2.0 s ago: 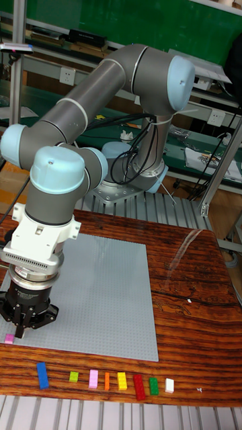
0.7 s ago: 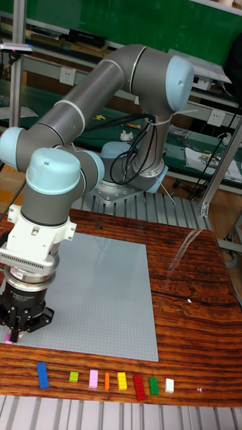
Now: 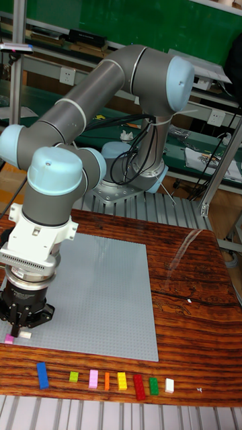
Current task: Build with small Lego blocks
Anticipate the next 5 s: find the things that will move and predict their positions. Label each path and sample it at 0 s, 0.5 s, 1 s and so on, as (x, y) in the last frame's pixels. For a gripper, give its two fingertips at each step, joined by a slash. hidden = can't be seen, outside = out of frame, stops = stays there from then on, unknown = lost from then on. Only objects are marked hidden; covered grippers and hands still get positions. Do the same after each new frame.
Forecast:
black two-finger gripper: (13, 336)/(16, 337) (17, 334)/(20, 335) (21, 332)/(24, 332) (17, 335)/(33, 334) (16, 338)/(36, 335) (18, 339)/(35, 335) (20, 341)/(35, 334) (20, 340)/(33, 334) (19, 339)/(31, 333) (20, 338)/(30, 333) (20, 337)/(28, 333)

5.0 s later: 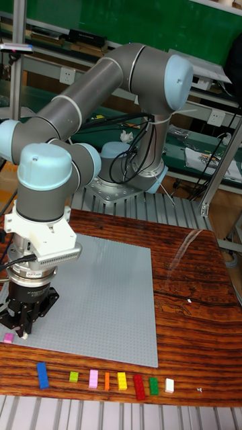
black two-finger gripper: (20, 337)/(28, 333) (18, 337)/(28, 333) (16, 337)/(27, 332) (13, 336)/(25, 331) (12, 335)/(25, 330) (13, 336)/(26, 331) (12, 338)/(26, 333) (11, 339)/(26, 334) (10, 341)/(26, 336) (12, 342)/(28, 338) (14, 344)/(28, 341)

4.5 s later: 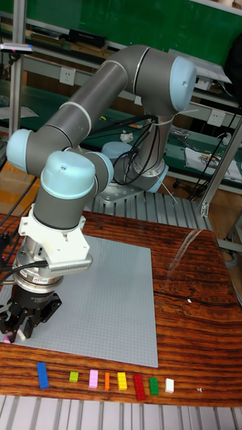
black two-finger gripper: (12, 342)/(28, 338) (14, 344)/(28, 341) (17, 345)/(28, 343) (18, 344)/(26, 342) (20, 341)/(23, 340) (21, 341)/(32, 337) (21, 340)/(35, 335) (20, 340)/(32, 336) (19, 340)/(31, 336) stops

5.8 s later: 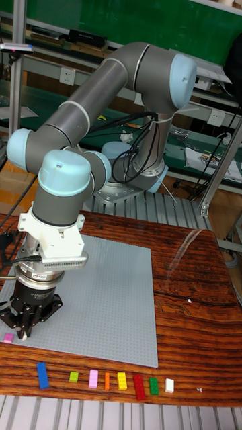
black two-finger gripper: (20, 338)/(28, 337) (20, 339)/(28, 338) (20, 340)/(27, 340) (19, 340)/(27, 341) (18, 339)/(25, 340) (16, 337)/(24, 338) stops

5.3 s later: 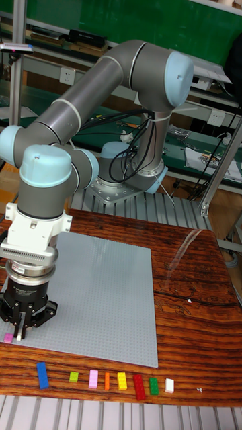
narrow white Lego brick: (19, 334) (19, 335) (19, 335) (19, 333) (18, 332) (18, 330) (17, 330) (16, 329) stops
square magenta Lego brick: (8, 338) (8, 338) (8, 338) (7, 336) (7, 335) (6, 334) (5, 333) (5, 332) stops
gray Lego baseplate: (80, 297) (80, 297) (80, 297) (78, 295) (77, 293) stops
black two-finger gripper: (15, 338)/(23, 339) (15, 338)/(23, 339) (15, 338)/(23, 339) (14, 336)/(24, 336) (14, 334)/(25, 334) (13, 331)/(24, 332) (12, 330)/(23, 331) (11, 329)/(23, 330) (10, 327)/(24, 328) (10, 324)/(25, 325) (10, 319)/(27, 321)

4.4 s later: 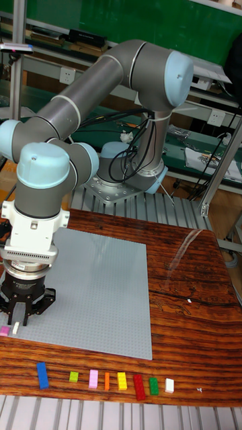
black two-finger gripper: (9, 325)/(25, 326) (10, 320)/(26, 322) (10, 316)/(28, 318) (18, 323)/(33, 325) (26, 331)/(38, 333) (31, 340)/(43, 341) (26, 352)/(47, 354) (25, 362)/(49, 363) (28, 369)/(51, 370) (30, 375)/(51, 376) (32, 376)/(51, 376)

